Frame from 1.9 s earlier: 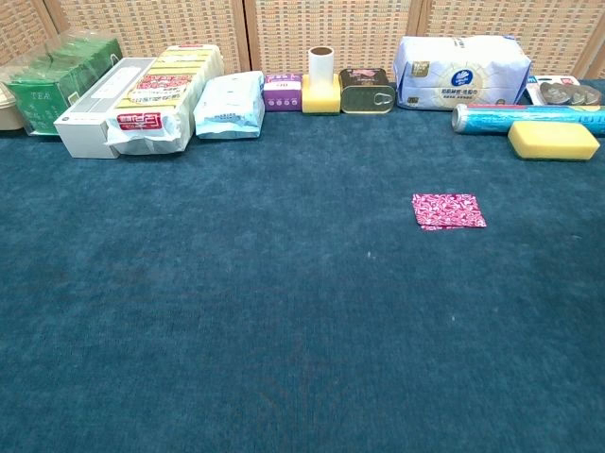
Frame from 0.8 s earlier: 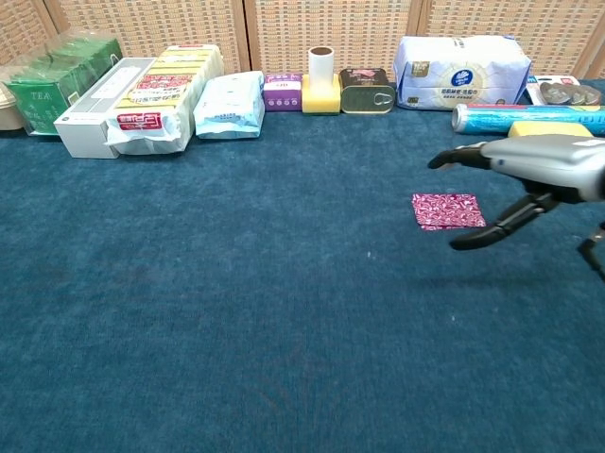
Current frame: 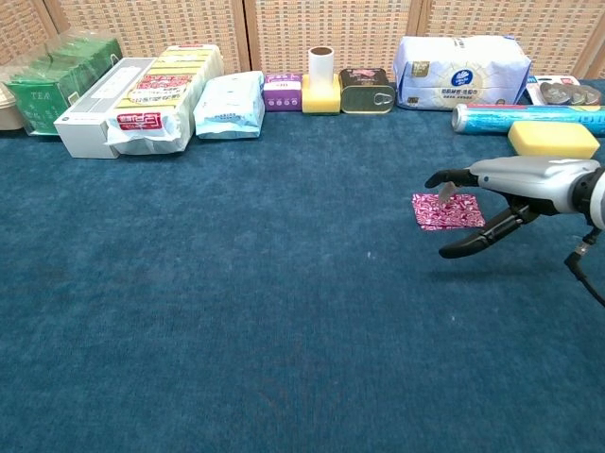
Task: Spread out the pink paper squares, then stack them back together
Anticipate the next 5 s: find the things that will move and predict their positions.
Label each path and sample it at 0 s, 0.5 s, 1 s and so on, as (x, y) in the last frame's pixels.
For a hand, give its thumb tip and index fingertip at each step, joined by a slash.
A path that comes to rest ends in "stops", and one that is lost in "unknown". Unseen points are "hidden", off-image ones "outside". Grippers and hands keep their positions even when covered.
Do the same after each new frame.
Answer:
pink patterned paper square: (449, 210) (460, 222) (470, 235) (475, 246) (474, 244) (471, 265) (473, 293) stops
pink patterned paper square: (449, 211) (456, 221) (460, 228) (461, 230) (461, 230) (461, 230) (461, 230) (461, 230) (461, 230) (475, 229) (513, 243)
silver and black robot hand: (441, 252)/(426, 185) (471, 277)/(450, 205) (498, 312)/(464, 230) (504, 314)/(467, 227) (497, 303)/(468, 224) (502, 326)/(466, 241) (522, 373)/(468, 271) (487, 296)/(449, 207) (445, 290)/(418, 212) (457, 292)/(432, 216) (498, 306)/(465, 223)

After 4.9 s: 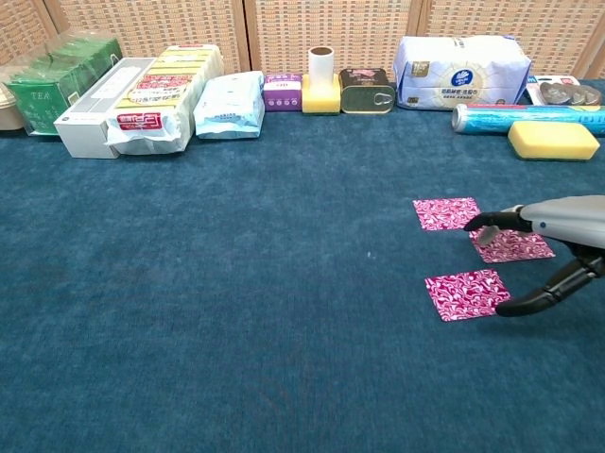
silver and black robot hand: (497, 310)/(465, 228) (501, 291)/(467, 201) (486, 309)/(446, 226) (471, 314)/(427, 237) (455, 268)/(420, 199) (451, 243)/(423, 185) (450, 243)/(423, 195) (449, 233)/(423, 190) (451, 235)/(426, 194) (453, 236)/(428, 198) (452, 235)/(430, 200)

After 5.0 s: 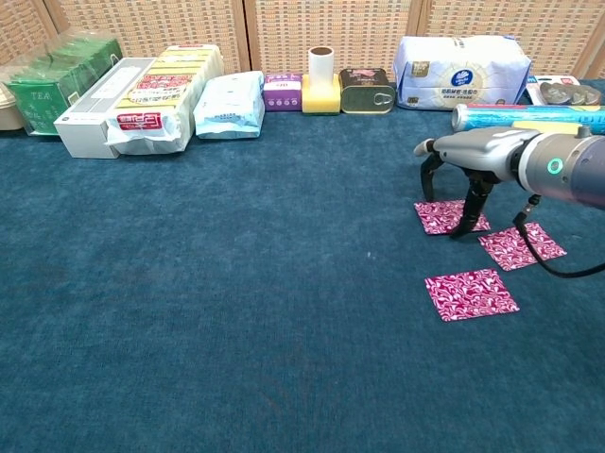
pink patterned paper square: (452, 216) (488, 213) (513, 223) (522, 232) (527, 234) (526, 240) stops
silver and black robot hand: (452, 235)/(430, 200) (492, 234)/(461, 198) (520, 246)/(484, 210) (529, 255)/(492, 221) (535, 258)/(497, 225) (540, 259)/(499, 226) (544, 260)/(494, 221) (528, 287)/(467, 241) (505, 319)/(444, 273) (502, 320)/(450, 276) (502, 322)/(455, 280)

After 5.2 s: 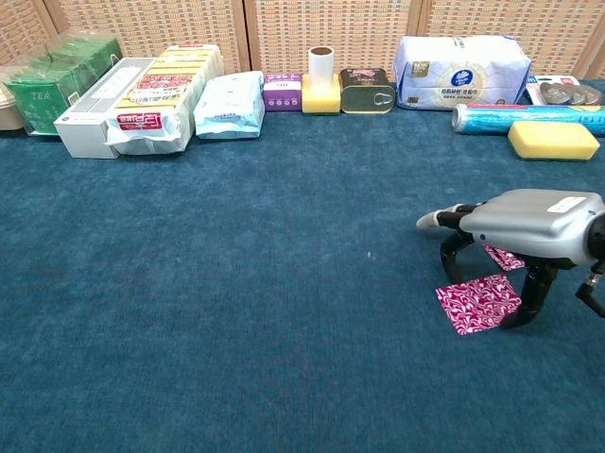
pink patterned paper square: (481, 304) (482, 304) (482, 304) (482, 304) (482, 302) (479, 296) (492, 243) (500, 231) (519, 233) (527, 230) (522, 237)
silver and black robot hand: (502, 324)/(458, 282) (509, 327)/(462, 284) (510, 327)/(462, 284) (507, 329)/(458, 283) (503, 327)/(452, 280) (501, 316)/(458, 274) (505, 261)/(471, 223) (517, 244)/(482, 212) (537, 246)/(500, 216) (547, 246)/(505, 214) (549, 250)/(503, 216)

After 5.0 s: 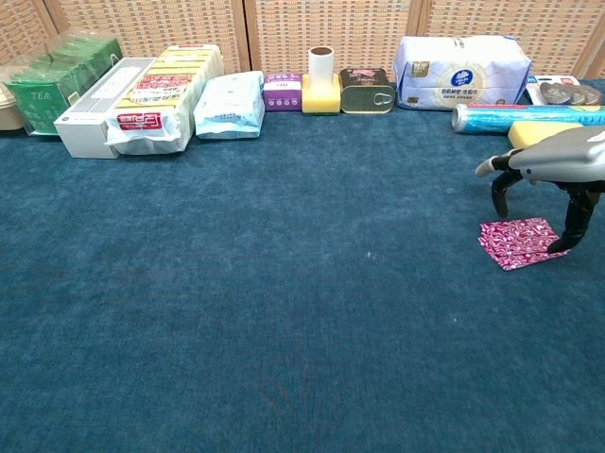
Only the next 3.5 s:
silver and black robot hand: (549, 250)/(503, 216) (534, 248)/(486, 214) (534, 257)/(486, 223) (535, 260)/(486, 226) (535, 255)/(489, 222) (540, 250)/(496, 210) (557, 208)/(520, 121) outside

